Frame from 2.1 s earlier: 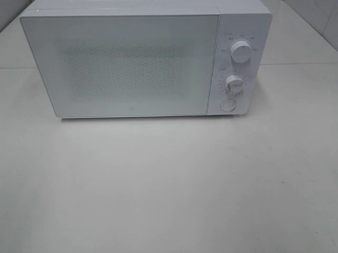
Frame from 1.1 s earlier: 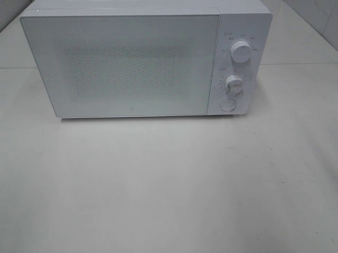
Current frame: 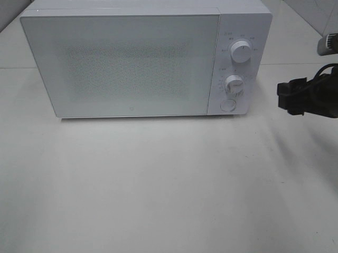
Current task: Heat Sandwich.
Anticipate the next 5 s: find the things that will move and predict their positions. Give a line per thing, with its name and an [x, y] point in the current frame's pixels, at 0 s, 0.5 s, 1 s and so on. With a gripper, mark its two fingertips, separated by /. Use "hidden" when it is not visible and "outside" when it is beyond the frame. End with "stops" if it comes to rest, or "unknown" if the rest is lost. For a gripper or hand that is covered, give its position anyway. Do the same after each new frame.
black robot gripper: [278, 89]/[281, 89] [245, 107]/[249, 107] [243, 108]/[247, 109] [241, 109]/[245, 111] [240, 107]/[245, 130] [241, 115]/[244, 132] [238, 121]/[239, 125] [231, 117]/[232, 121] [232, 108]/[233, 112] [228, 104]/[229, 108] [226, 103]/[226, 108]

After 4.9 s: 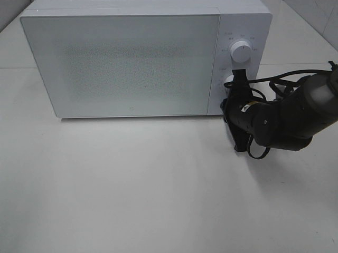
white microwave door: [126, 66] [126, 66] [122, 80] [95, 105] [76, 121] stops
black robot gripper: [226, 103]/[226, 108] [226, 103]/[227, 108] [226, 103]/[227, 107] [226, 103]/[227, 107] [226, 102]/[227, 107] [227, 101]/[228, 105] [229, 104]/[230, 108] [229, 115]/[231, 119] [231, 132]/[234, 135] [232, 145]/[236, 149] [234, 141]/[247, 153]

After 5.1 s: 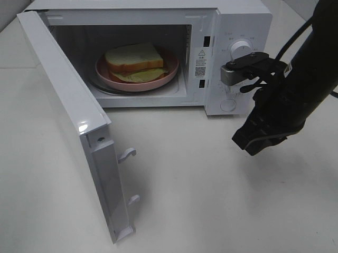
black robot gripper: [234, 140]/[250, 153] [253, 145]/[274, 158] [259, 157]/[293, 165] [257, 149]/[291, 152] [256, 141]/[288, 140] [230, 129]/[260, 127] [198, 118]/[224, 118] [179, 113]/[202, 114] [164, 108]/[183, 111] [149, 104]/[164, 108] [145, 99]/[161, 101]

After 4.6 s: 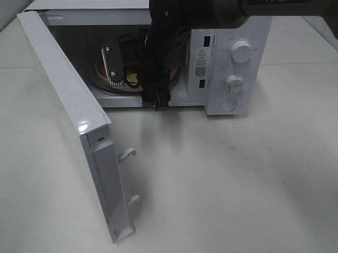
pink plate with sandwich: [137, 69] [137, 69] [137, 69] [137, 69] [139, 68] [142, 68] [140, 73] [143, 77] [144, 83] [145, 88] [152, 87]
black robot gripper: [146, 103]/[161, 107] [145, 98]/[161, 100] [148, 92]/[164, 92] [151, 87]/[160, 90] [154, 85]/[160, 89] [155, 85]/[160, 89] [155, 90]/[159, 94] [159, 93]/[163, 97] [167, 97]/[170, 101] [174, 101]/[177, 106] [185, 101]/[188, 106]

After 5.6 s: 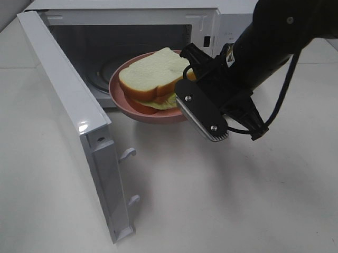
pink plate with sandwich: [161, 86] [178, 91] [198, 99] [221, 112] [246, 122] [280, 121] [316, 114] [335, 112] [337, 111] hidden hidden
black robot gripper: [198, 100]/[202, 106] [219, 105]/[223, 112] [244, 114]/[247, 122] [272, 131]/[275, 139] [298, 147]/[302, 154] [333, 144]/[336, 151] [337, 138]/[337, 145] [337, 137]/[337, 144] [337, 137]/[337, 143] [333, 125]/[335, 131] [335, 115]/[336, 121]

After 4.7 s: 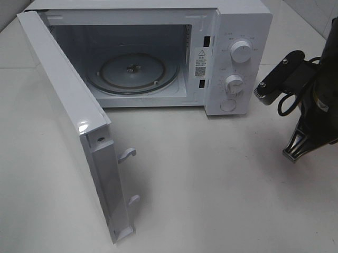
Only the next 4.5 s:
black robot gripper: [330, 118]/[333, 124] [337, 113]/[337, 120] [337, 116]/[337, 123] [335, 130]/[337, 136] [330, 146]/[333, 152] [326, 153]/[329, 159] [325, 156]/[327, 163] [326, 157]/[324, 168] [332, 149]/[324, 166] [336, 134]/[331, 154]

